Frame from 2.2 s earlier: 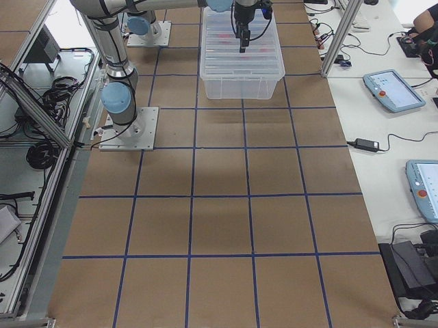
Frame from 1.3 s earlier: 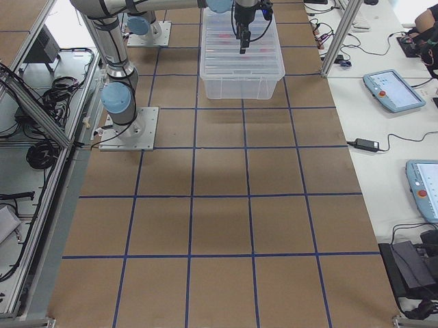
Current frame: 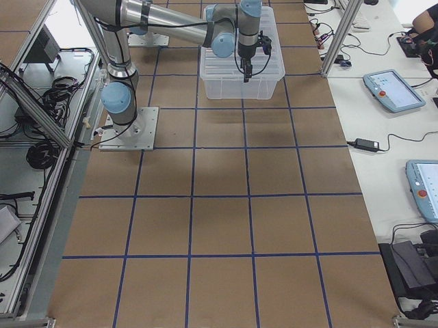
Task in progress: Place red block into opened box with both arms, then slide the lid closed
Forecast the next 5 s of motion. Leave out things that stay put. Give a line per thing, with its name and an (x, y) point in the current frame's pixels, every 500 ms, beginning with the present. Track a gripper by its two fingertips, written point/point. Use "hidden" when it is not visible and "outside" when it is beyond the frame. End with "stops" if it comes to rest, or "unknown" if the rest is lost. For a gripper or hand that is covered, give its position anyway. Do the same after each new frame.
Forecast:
clear plastic box lid: (242, 40) (242, 43) (242, 47) (243, 52) (243, 59) (244, 64) stops
right gripper: (246, 82)/(248, 76) (247, 88)/(249, 81) (248, 94)/(251, 86) (250, 101)/(252, 93) (251, 111)/(253, 103) (252, 117)/(254, 109) (252, 118)/(254, 110) (251, 97)/(253, 90) (249, 65)/(251, 58) (247, 62)/(249, 55) (245, 61)/(246, 54)

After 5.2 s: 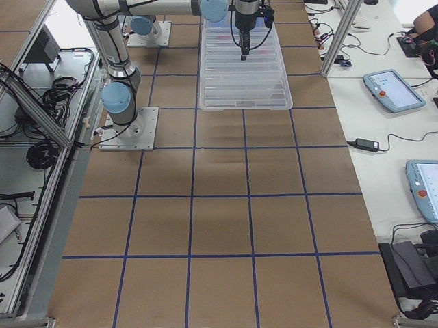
clear plastic box lid: (244, 66) (244, 66) (244, 66) (244, 66) (244, 66) (244, 66) (244, 66) (244, 66) (244, 64) (244, 56) (243, 48)
right gripper: (244, 60)/(246, 53) (244, 60)/(246, 54) (245, 61)/(247, 54) (246, 63)/(248, 56) (246, 73)/(249, 66) (247, 93)/(251, 87) (249, 119)/(255, 114) (248, 131)/(253, 125) (246, 130)/(251, 126) (247, 117)/(251, 112) (247, 105)/(252, 100)

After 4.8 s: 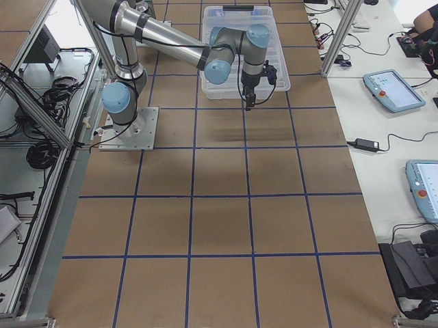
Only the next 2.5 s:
clear plastic box lid: (244, 51) (242, 45) (242, 42) stops
right gripper: (248, 110)/(252, 105) (247, 100)/(251, 94) (248, 96)/(252, 90) (248, 88)/(252, 82) (248, 74)/(252, 68) (248, 60)/(251, 53)

